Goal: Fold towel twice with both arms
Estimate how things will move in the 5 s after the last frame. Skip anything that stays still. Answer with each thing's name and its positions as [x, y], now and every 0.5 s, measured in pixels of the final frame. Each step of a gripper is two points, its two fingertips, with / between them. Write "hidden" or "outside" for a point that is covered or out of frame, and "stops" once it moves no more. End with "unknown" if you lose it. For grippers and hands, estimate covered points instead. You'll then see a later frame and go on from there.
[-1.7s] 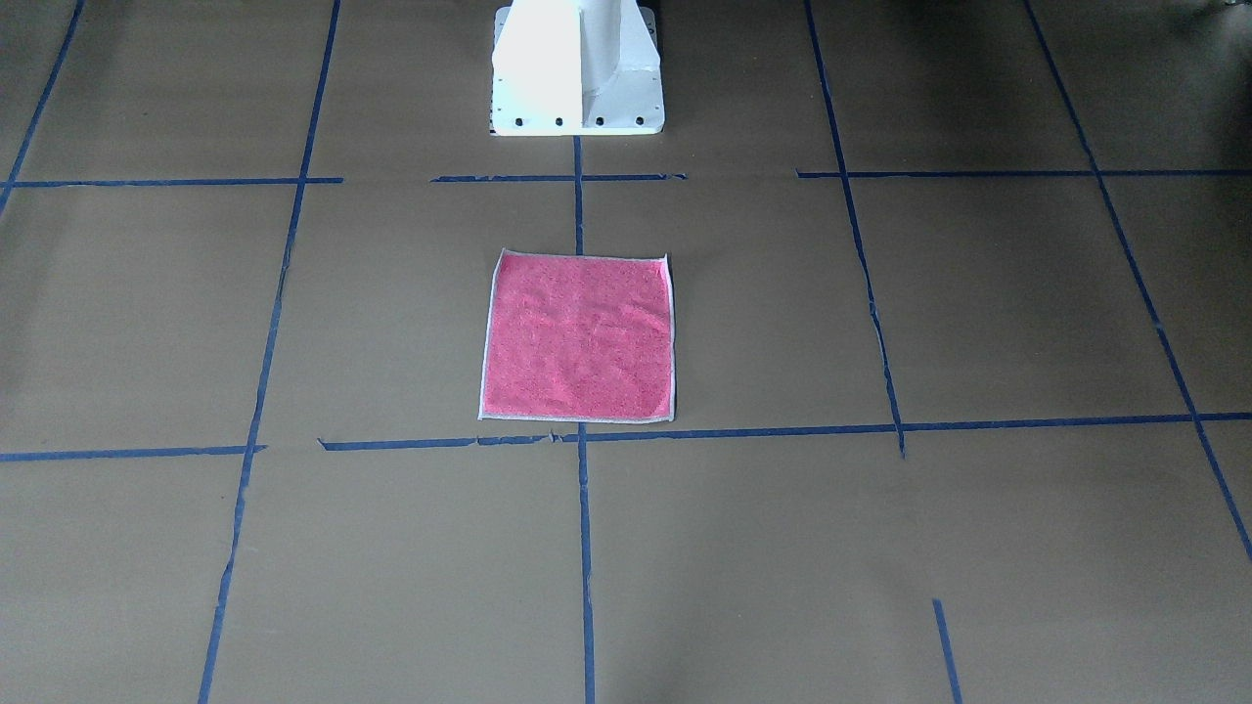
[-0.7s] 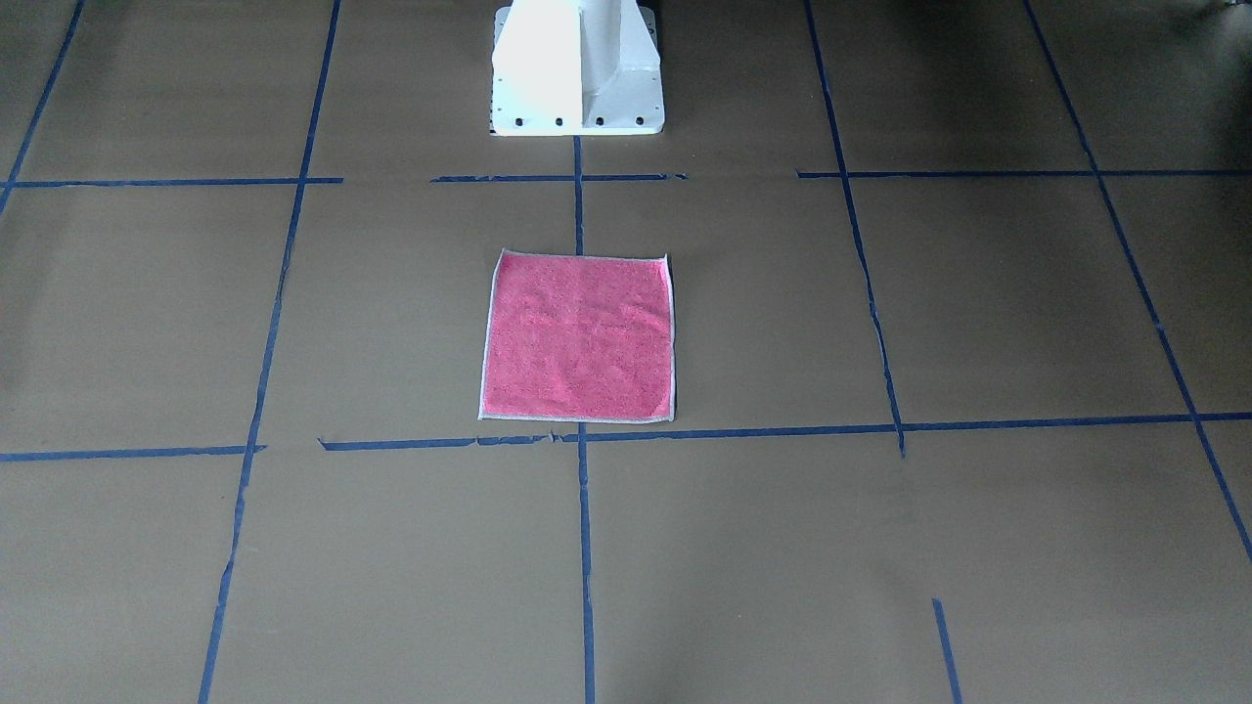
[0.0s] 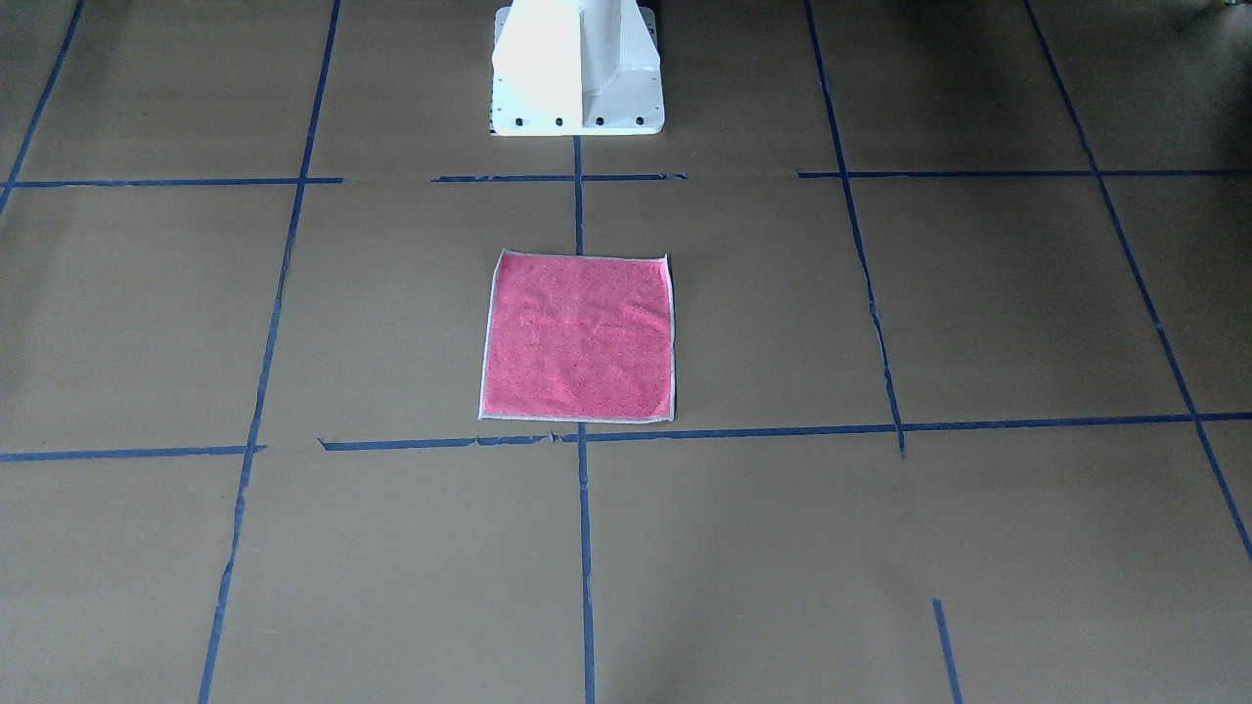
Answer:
robot's left gripper: outside outside [1107, 328]/[1035, 334] [852, 307]/[784, 321] [717, 264]/[655, 285] [690, 274]/[636, 293] [687, 281]/[642, 296] [682, 273]/[637, 288] [665, 267]/[638, 276] [666, 270]/[662, 272] [665, 260]/[665, 260]
robot's right gripper: outside outside outside [135, 376]/[56, 387] [250, 362]/[181, 367] [295, 349]/[228, 350] [350, 337]/[285, 336] [363, 334]/[298, 333] [364, 333]/[299, 332] [363, 334]/[299, 333] [379, 330]/[315, 329]

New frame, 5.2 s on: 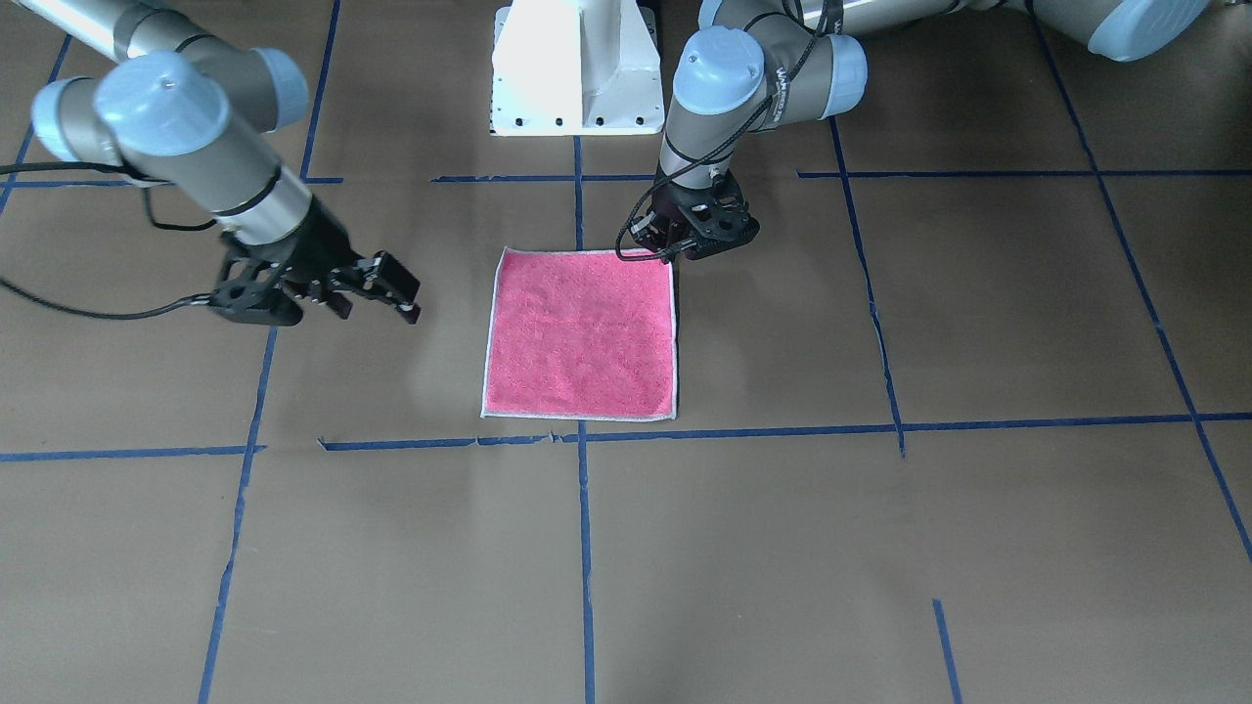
pink and grey towel: [581, 334] [581, 334] [581, 334] [581, 334] [581, 334] [581, 334] [581, 334] [582, 334] [583, 334] [583, 353] [582, 372]
robot's left gripper: [666, 258]/[665, 258] [665, 257]/[664, 257] [665, 257]/[665, 257] [666, 257]/[666, 257] [666, 257]/[666, 257] [667, 257]/[667, 258] [666, 256]/[666, 256] [665, 255]/[665, 255] [665, 261]/[665, 261] [670, 290]/[670, 290] [671, 338]/[671, 338]
robot's right gripper: [411, 318]/[349, 314] [503, 263]/[448, 250] [535, 245]/[480, 231] [527, 259]/[479, 244] [523, 273]/[476, 258] [522, 275]/[483, 262] [525, 268]/[500, 260] [514, 263]/[514, 262] [512, 273]/[512, 273] [497, 305]/[496, 305] [501, 341]/[501, 341]

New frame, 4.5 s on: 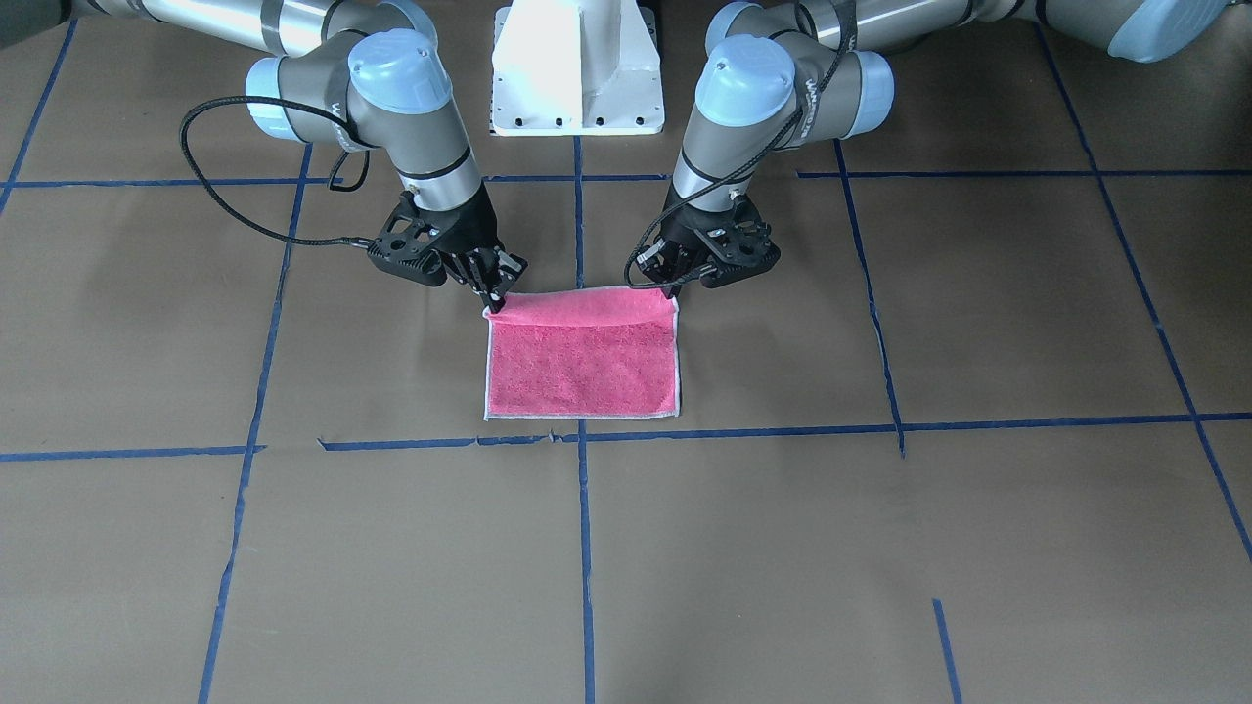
pink and grey towel: [583, 354] [582, 373] [582, 392] [581, 405] [581, 405] [581, 405] [581, 405] [581, 405] [581, 405] [581, 405] [565, 408]
robot's left gripper: [669, 292]/[669, 292] [672, 342]/[672, 342] [680, 395]/[664, 402] [715, 406]/[656, 431] [697, 381]/[639, 407] [666, 333]/[619, 368] [659, 315]/[617, 348] [664, 321]/[626, 351] [674, 336]/[639, 363] [671, 341]/[646, 362] [651, 348]/[650, 349]
robot's right gripper: [497, 307]/[497, 307] [501, 344]/[501, 344] [504, 426]/[500, 424] [480, 491]/[440, 470] [440, 501]/[379, 470] [371, 479]/[299, 452] [319, 468]/[245, 444] [304, 467]/[230, 444] [300, 467]/[225, 443] stops

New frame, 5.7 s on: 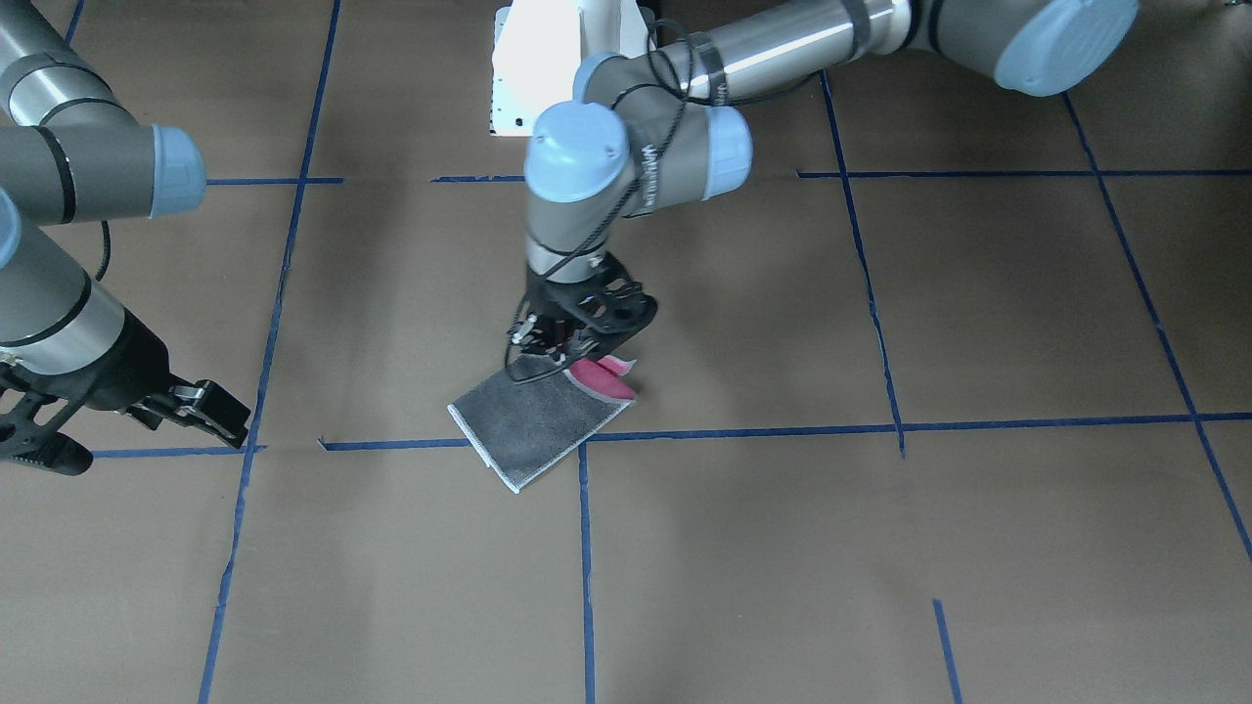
pink and grey towel: [542, 413] [526, 418] [514, 422] stops
robot's left gripper: [539, 358]/[538, 358] [498, 383]/[497, 383] [468, 403]/[466, 404] [467, 396]/[437, 410] [480, 393]/[410, 424] [585, 370]/[515, 401] [829, 328]/[755, 342] [1122, 310]/[1047, 310] outside outside outside
robot's right gripper: [227, 436]/[150, 421] [169, 436]/[88, 424] [161, 437]/[79, 425] [159, 436]/[78, 424] [151, 435]/[68, 425] [41, 421]/outside outside outside outside outside outside

